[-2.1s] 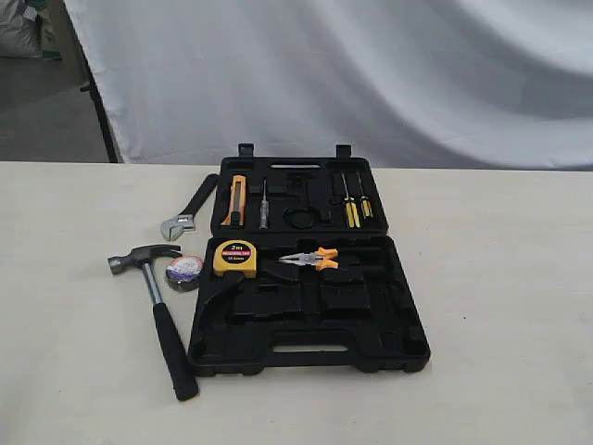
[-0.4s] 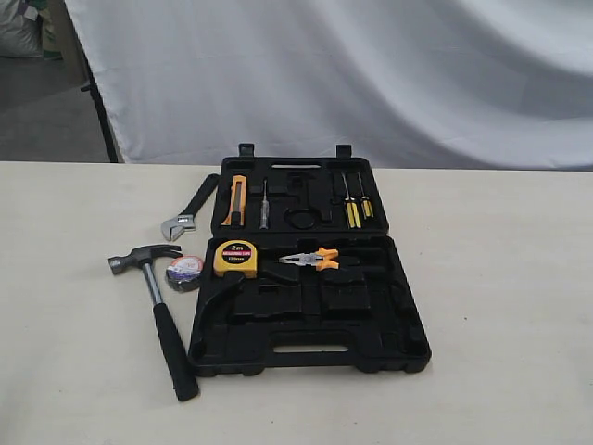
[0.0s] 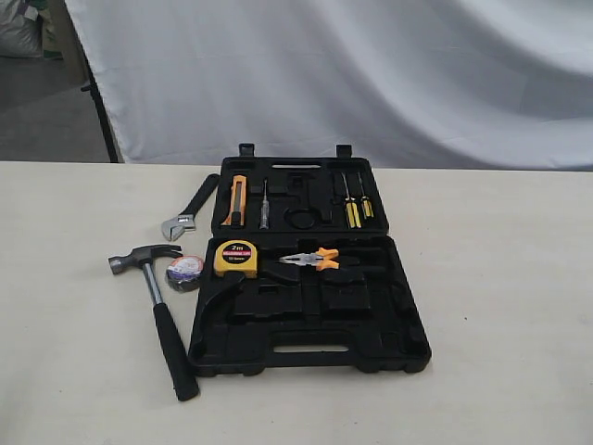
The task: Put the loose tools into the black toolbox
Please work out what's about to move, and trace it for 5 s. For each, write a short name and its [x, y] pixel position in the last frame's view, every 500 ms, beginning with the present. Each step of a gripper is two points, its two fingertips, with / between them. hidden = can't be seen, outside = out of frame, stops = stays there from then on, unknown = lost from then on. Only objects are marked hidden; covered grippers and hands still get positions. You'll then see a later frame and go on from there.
roll of electrical tape: [184, 273] [184, 273] [184, 273] [184, 273] [184, 273] hidden hidden [167, 232] [252, 238] [337, 245] [343, 247]
robot's right gripper: outside [420, 321]/[420, 321] [226, 252]/[227, 252] [138, 259]/[183, 228] [158, 268]/[197, 241] [156, 283]/[195, 256] [154, 300]/[189, 275] [136, 237]/[177, 212] [216, 213]/[254, 195] [309, 248]/[344, 235] [318, 249]/[353, 237]

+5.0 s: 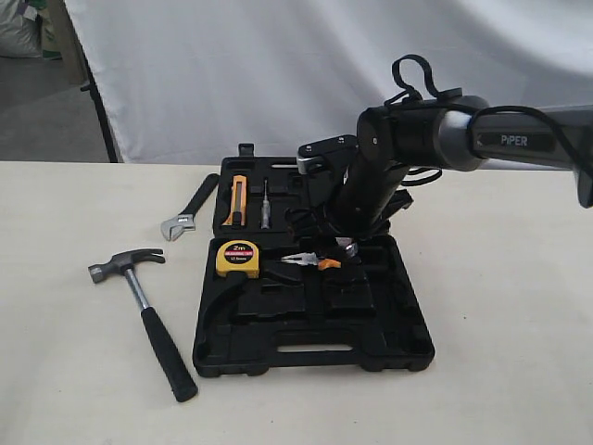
roll of electrical tape: [343, 247] [343, 247] [343, 247] hidden hidden hidden hidden [307, 210] [307, 212] stops
robot's right gripper: [318, 249]/[353, 237] [318, 249]/[353, 237] [318, 249]/[353, 237] [291, 214]/[323, 205] [283, 211]/[314, 201] [284, 214]/[315, 206] [276, 217]/[325, 207] [283, 189]/[316, 182] [302, 213]/[302, 213] [311, 203]/[311, 203] [315, 201]/[315, 201]

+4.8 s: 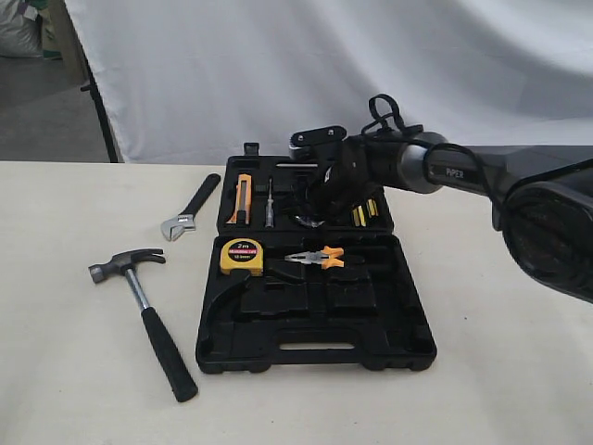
claw hammer with black grip: [150, 318] [150, 318] [150, 318] [150, 318] [150, 318] [135, 336] [117, 359] [147, 394] [179, 428] [187, 437] [193, 441]
robot's right gripper: [312, 212]/[312, 212] [312, 183]/[312, 183] [226, 220]/[226, 220] [181, 246]/[181, 246] [186, 268]/[186, 268] [137, 316]/[178, 288] [104, 362]/[125, 344] [134, 416]/[152, 396] outside outside [139, 435]/[181, 386]

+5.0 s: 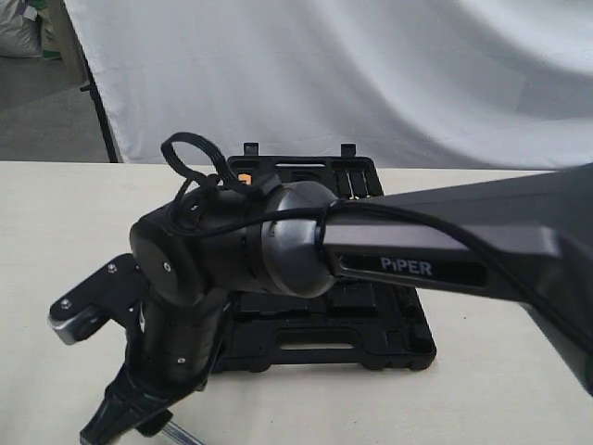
claw hammer with black grip: [193, 441] [195, 441] [206, 429] [271, 352] [319, 283] [314, 302] [307, 313] stops
robot's right gripper: [139, 435]/[181, 386] [136, 443]/[175, 397] [154, 437]/[166, 422] [210, 327]/[220, 313] [265, 265]/[271, 253] [264, 306]/[266, 292] [259, 324]/[259, 310] [259, 324]/[259, 310] [258, 324]/[259, 310] [249, 323]/[254, 281] [260, 292]/[260, 291]

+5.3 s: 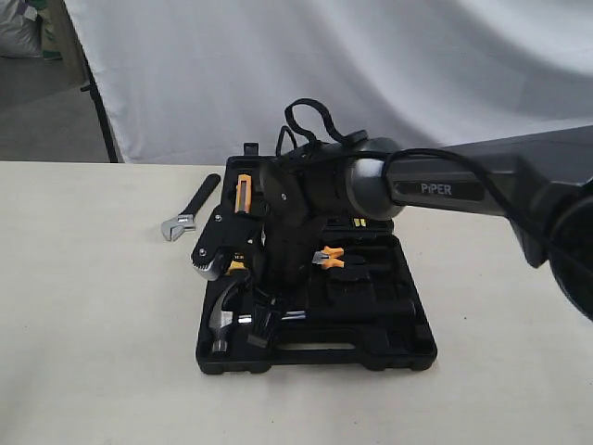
adjustable wrench: [190, 210] [190, 210] [190, 210] [190, 210] [190, 210] [190, 210] [190, 210] [190, 210] [190, 210] [190, 210] [187, 226]
robot's right gripper: [276, 313]/[276, 313] [266, 267]/[266, 267] [272, 323]/[272, 323] [272, 314]/[272, 314] [259, 311]/[259, 311] [207, 235]/[223, 228] [155, 216]/[202, 197] [148, 226]/[192, 207] [152, 239]/[195, 219] [154, 237]/[193, 219] [159, 243]/[191, 230]

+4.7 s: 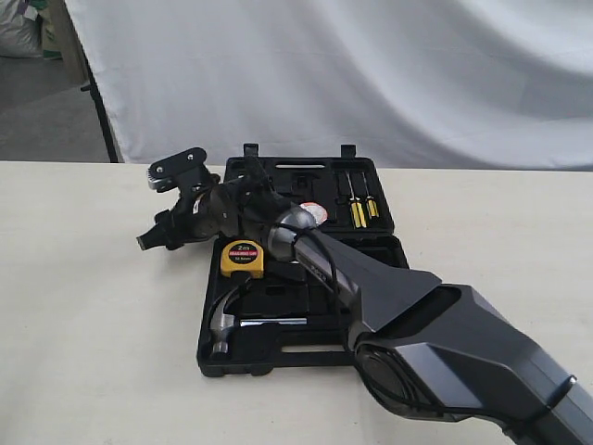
adjustable wrench: [190, 210] [184, 237] [181, 249] [180, 255] [180, 255] [180, 255] [172, 261] [107, 314] [96, 350] [112, 383] [125, 408]
robot's right gripper: [160, 235]/[192, 220] [156, 261]/[189, 248] [125, 303]/[125, 303] [133, 284]/[133, 284] [142, 269]/[173, 252] [156, 252]/[193, 237] [163, 264]/[185, 256] [93, 321]/[108, 317] [84, 347]/[96, 342] [141, 420]/[141, 420] [121, 376]/[121, 376]

